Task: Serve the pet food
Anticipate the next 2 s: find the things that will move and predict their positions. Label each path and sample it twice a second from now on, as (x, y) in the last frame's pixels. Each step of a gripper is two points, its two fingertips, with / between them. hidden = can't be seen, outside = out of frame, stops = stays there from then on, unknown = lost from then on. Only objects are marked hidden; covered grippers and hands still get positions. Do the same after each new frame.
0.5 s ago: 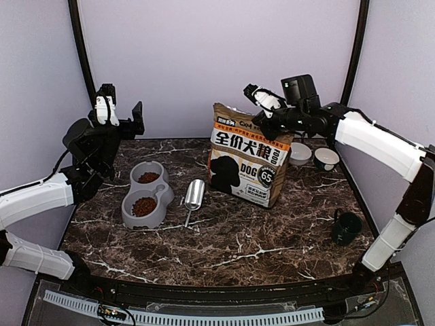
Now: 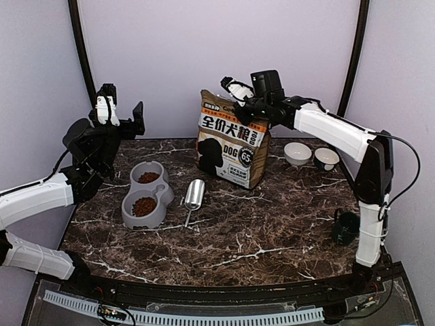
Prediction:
robot's right gripper: (235, 104)/(235, 104) (234, 57)/(253, 49) (266, 87)/(286, 83) (287, 121)/(311, 122) (287, 132)/(310, 133)

